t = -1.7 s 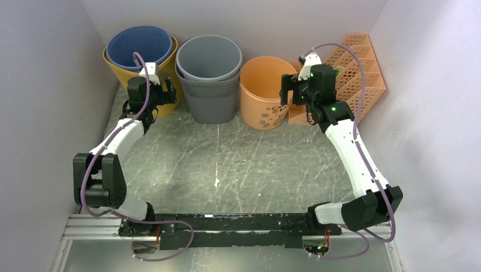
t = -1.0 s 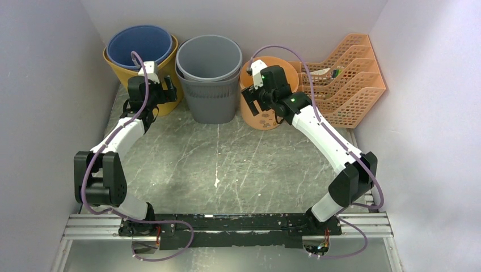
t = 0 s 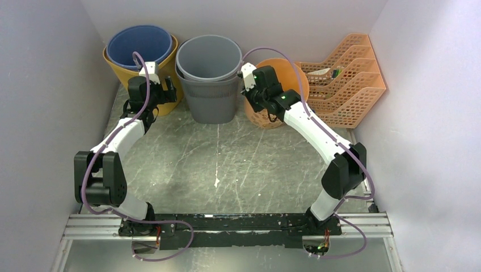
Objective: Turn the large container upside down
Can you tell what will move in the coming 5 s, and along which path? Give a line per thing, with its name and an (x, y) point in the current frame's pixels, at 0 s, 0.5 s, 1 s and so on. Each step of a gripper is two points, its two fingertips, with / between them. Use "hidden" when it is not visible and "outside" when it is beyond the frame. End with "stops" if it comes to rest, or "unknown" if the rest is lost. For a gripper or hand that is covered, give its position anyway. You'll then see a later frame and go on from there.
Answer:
orange printed bucket: (274, 92) (260, 106) (236, 128) (220, 135) (211, 136) (211, 134) (211, 133) (212, 136) (210, 144) (206, 148) (211, 142)
robot's left gripper: (155, 89)/(174, 89) (153, 87)/(173, 87) (149, 84)/(170, 84) (150, 86)/(170, 85) (150, 86)/(170, 85) (151, 87)/(171, 87) (151, 90)/(171, 90) (151, 90)/(171, 90) (149, 89)/(169, 89) (147, 85)/(168, 85) (146, 85)/(167, 84)
robot's right gripper: (252, 103)/(254, 102) (245, 107)/(246, 107) (231, 127)/(232, 126) (229, 138)/(229, 137) (234, 150)/(234, 149) (237, 148)/(241, 147) (236, 127)/(241, 125) (235, 126)/(236, 126) (238, 128)/(237, 128) (227, 131)/(227, 132) (241, 125)/(241, 126)

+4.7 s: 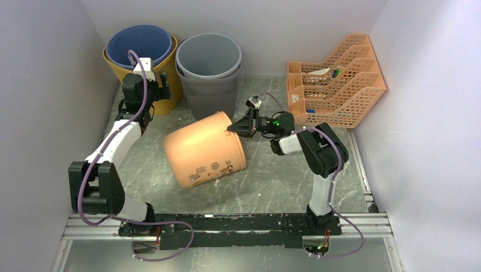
orange printed bucket: (204, 150) (216, 137) (223, 129) (233, 129) (250, 131) (257, 130) (261, 130) (261, 130) (261, 130) (261, 130) (269, 132)
robot's left gripper: (147, 85)/(167, 84) (145, 83)/(166, 83) (147, 85)/(167, 84) (145, 84)/(166, 84) (148, 80)/(168, 79) (150, 79)/(170, 77) (154, 83)/(172, 81) (186, 102)/(202, 104) (186, 107)/(201, 107) (205, 124)/(219, 125) (222, 122)/(236, 123)
robot's right gripper: (228, 129)/(227, 130) (251, 125)/(250, 127) (262, 130)/(261, 133) (269, 134)/(268, 138) (283, 124)/(279, 138) (286, 118)/(292, 130) (295, 122)/(311, 130) (298, 111)/(320, 116) (300, 104)/(324, 108) (291, 96)/(315, 97) (289, 92)/(314, 93)

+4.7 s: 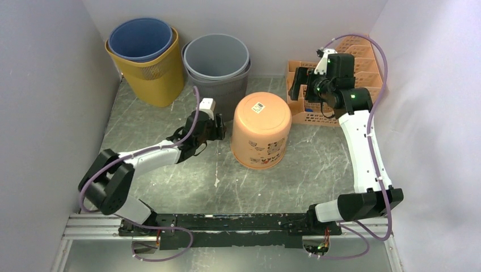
orange printed bucket: (261, 130) (274, 133) (306, 139) (318, 142) stops
robot's left gripper: (212, 126)/(225, 127) (233, 125)/(246, 128) (266, 124)/(278, 128) (281, 133)/(291, 140) (241, 111)/(254, 119) (212, 61)/(228, 69) (232, 48)/(243, 60) (248, 53)/(256, 62) (246, 57)/(252, 62) (245, 59)/(250, 63) (242, 62)/(249, 68)
robot's right gripper: (289, 93)/(314, 94) (290, 88)/(316, 89) (293, 80)/(318, 81) (293, 72)/(320, 72) (276, 73)/(300, 73) (264, 67)/(285, 69) (267, 68)/(289, 70) (270, 73)/(293, 74) (271, 78)/(294, 78) (271, 79)/(294, 80) (272, 82)/(294, 83)

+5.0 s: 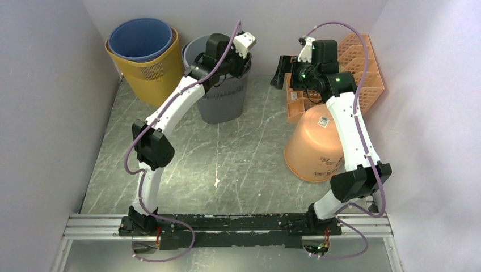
light grey round bucket: (217, 74) (216, 72) (213, 51) (208, 30) (213, 56) (222, 96) (229, 137) (236, 154) (238, 157) (241, 160) (243, 162)
robot's left gripper: (242, 62)/(249, 68) (244, 66)/(244, 66) (233, 52)/(234, 52) (219, 14)/(219, 14) (177, 7)/(177, 7) (205, 77)/(206, 77) (210, 115)/(210, 115) (217, 126)/(218, 125) (213, 133)/(224, 128) (212, 130)/(224, 130) (210, 143)/(218, 144)
robot's right gripper: (272, 83)/(294, 83) (272, 84)/(294, 85) (271, 88)/(293, 89) (273, 96)/(295, 97) (279, 97)/(302, 97) (286, 71)/(311, 72) (285, 71)/(310, 71) (284, 78)/(309, 78) (284, 80)/(309, 81) (283, 84)/(307, 84) (283, 85)/(307, 84)

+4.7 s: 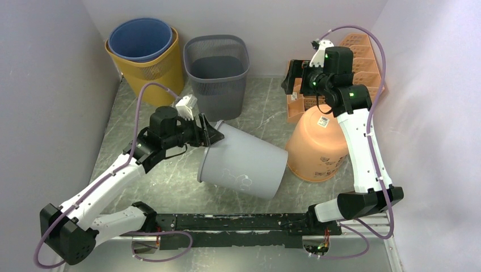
orange printed bucket: (319, 143) (319, 143) (319, 143) (319, 143) (319, 143) (319, 143) (319, 143) (319, 143) (319, 143) (323, 143) (337, 146)
light grey round bucket: (242, 162) (244, 163) (246, 162) (243, 150) (230, 131) (227, 121) (215, 128) (221, 128) (227, 129) (250, 133) (272, 137)
robot's left gripper: (211, 134)/(223, 135) (212, 150)/(214, 150) (219, 154)/(219, 154) (211, 139)/(211, 139) (192, 129)/(192, 128) (189, 135)/(189, 135) (185, 159)/(189, 155) (174, 152)/(184, 143) (189, 133)/(199, 125) (211, 142)/(222, 135) (237, 136)/(249, 130)
robot's right gripper: (283, 84)/(307, 84) (283, 86)/(307, 86) (283, 87)/(307, 87) (283, 87)/(307, 86) (281, 87)/(305, 86) (279, 91)/(302, 91) (279, 91)/(302, 91) (280, 89)/(304, 89) (284, 84)/(309, 83) (286, 84)/(311, 83) (288, 78)/(314, 77)

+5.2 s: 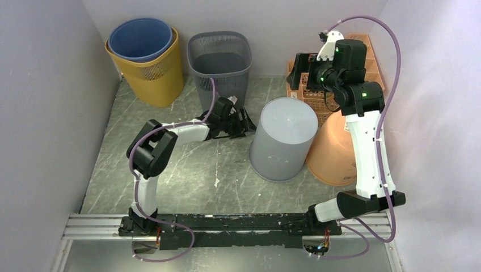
dark grey slotted basket: (220, 74) (220, 74) (220, 74) (220, 74) (221, 75) (227, 84) (233, 92) (231, 108) (225, 124) stops
robot's left gripper: (246, 135)/(258, 130) (237, 134)/(253, 129) (226, 105)/(236, 99) (199, 88)/(207, 74) (196, 86)/(203, 72) (197, 84)/(203, 72) (194, 83)/(194, 83) (187, 121)/(187, 121) (183, 137)/(183, 137) (180, 136)/(189, 129) (185, 139)/(189, 126)
robot's right gripper: (288, 78)/(314, 77) (287, 79)/(312, 77) (284, 80)/(308, 79) (284, 80)/(308, 79) (286, 76)/(311, 75) (285, 78)/(310, 77) (286, 82)/(311, 82) (286, 87)/(310, 86) (285, 90)/(310, 89) (286, 91)/(311, 90) (284, 95)/(308, 94)

